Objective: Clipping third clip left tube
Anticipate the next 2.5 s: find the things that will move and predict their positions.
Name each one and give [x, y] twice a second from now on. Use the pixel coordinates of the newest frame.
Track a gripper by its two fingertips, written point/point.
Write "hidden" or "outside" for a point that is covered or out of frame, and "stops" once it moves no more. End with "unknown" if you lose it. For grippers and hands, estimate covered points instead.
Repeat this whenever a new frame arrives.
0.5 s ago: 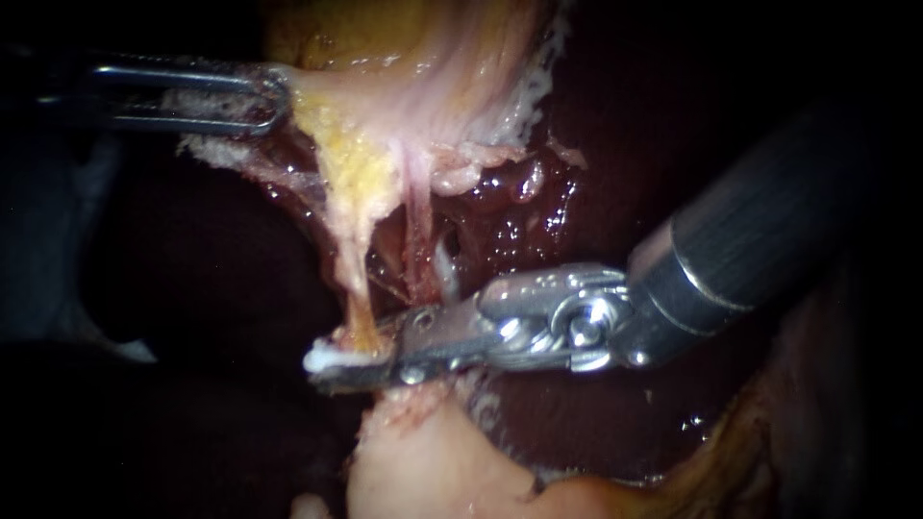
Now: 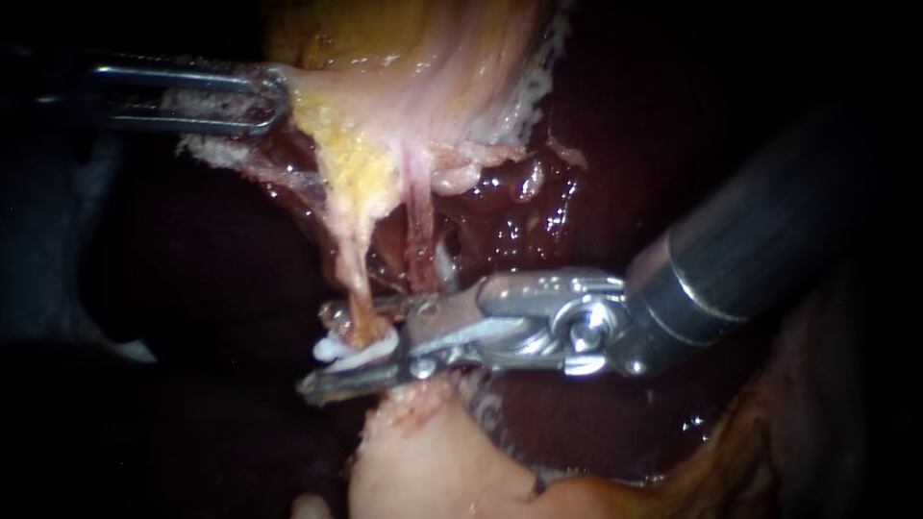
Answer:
white surgical clip: [358, 342] [375, 332] [365, 326] [358, 315] [350, 305] [343, 294]
right gripper: [301, 389]/[323, 313] [322, 381]/[340, 300] [303, 375]/[317, 293] [288, 364]/[304, 282] [274, 353]/[290, 272] [260, 342]/[277, 261]

